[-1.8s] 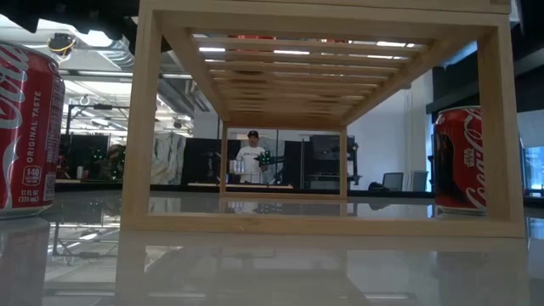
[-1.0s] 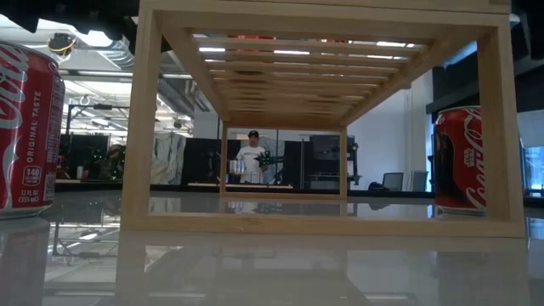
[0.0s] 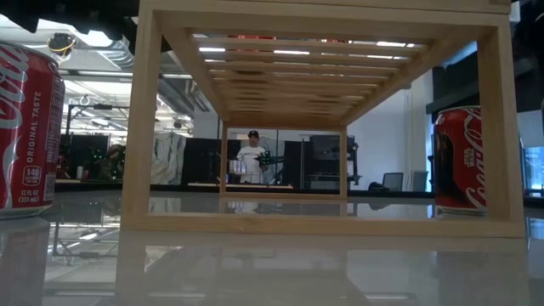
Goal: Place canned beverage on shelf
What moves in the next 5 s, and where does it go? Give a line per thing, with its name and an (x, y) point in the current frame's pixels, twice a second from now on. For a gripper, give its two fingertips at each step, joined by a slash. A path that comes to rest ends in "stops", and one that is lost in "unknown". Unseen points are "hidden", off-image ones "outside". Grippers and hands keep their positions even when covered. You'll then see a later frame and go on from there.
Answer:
red soda can: (542, 119) (542, 119) (542, 121) hidden hidden hidden (541, 144) stops
robot's right gripper: outside/(528, 113) outside/(526, 112) outside/(533, 110) outside outside/(535, 105) outside/(529, 99) outside/(524, 95) outside/(518, 88) stops

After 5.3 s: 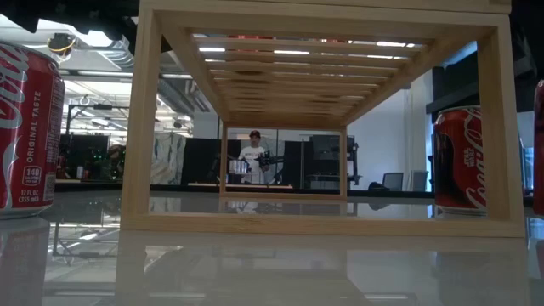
red soda can: (540, 148) (539, 147) (540, 137) (542, 122) (542, 119) (542, 119) (542, 119) (542, 127) (541, 136) (540, 146) (540, 144)
robot's left gripper: (190, 45)/(178, 19) (183, 24)/outside (164, 18)/outside (155, 30)/(140, 5) stops
robot's right gripper: outside/(520, 87) outside/(512, 88) outside/(518, 87) outside/(528, 91) outside/(528, 90) outside/(528, 90) outside/(528, 90) outside/(528, 91) outside/(526, 89) outside/(515, 89) outside/(496, 89)

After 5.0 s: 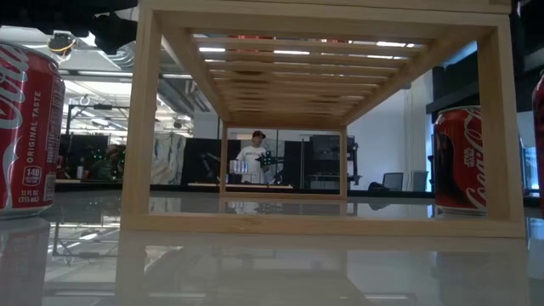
robot's right gripper: outside/(496, 89) outside/(510, 88) outside/(491, 99) outside/(518, 103) outside/(542, 104) outside outside outside outside/(534, 135) outside/(522, 132) outside/(520, 130)

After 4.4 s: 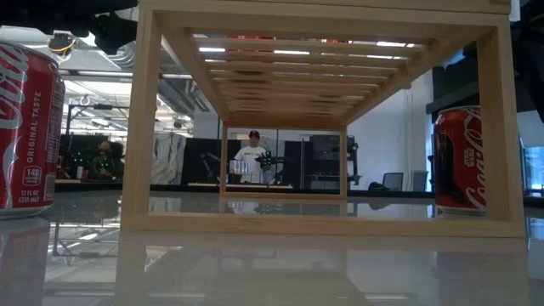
robot's right gripper: outside/(524, 132) outside/(520, 130) outside outside outside/(537, 134) outside/(522, 125) outside/(510, 116) outside/(492, 114) outside/(494, 115) outside/(498, 115) outside/(523, 118)

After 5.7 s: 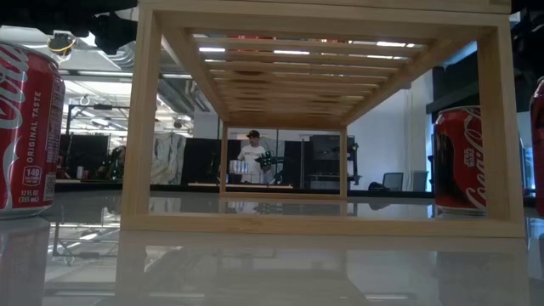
red soda can: (539, 146) (540, 146) (541, 144) (542, 141) (542, 138) (541, 138) (542, 130) hidden hidden (542, 119) (542, 134)
robot's right gripper: outside/(527, 131) outside/(523, 131) outside/(516, 131) outside/(525, 132) outside/(503, 125) outside/(513, 125) outside/(522, 125) outside/(533, 122) outside/(526, 121) outside/(522, 126) outside/(518, 124)

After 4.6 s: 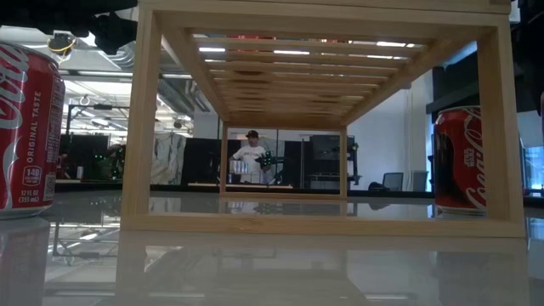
red soda can: (542, 119) (541, 138) (541, 140) (541, 143) (541, 143) (541, 144) (540, 145) (539, 146) (539, 134) (540, 96) (532, 36)
robot's right gripper: outside/(522, 126) outside/(517, 124) outside/(516, 123) outside/(515, 124) outside/(513, 124) outside/(507, 125) outside/(506, 137) outside/(504, 136) outside/(512, 128) outside/(519, 87) outside/(502, 11)

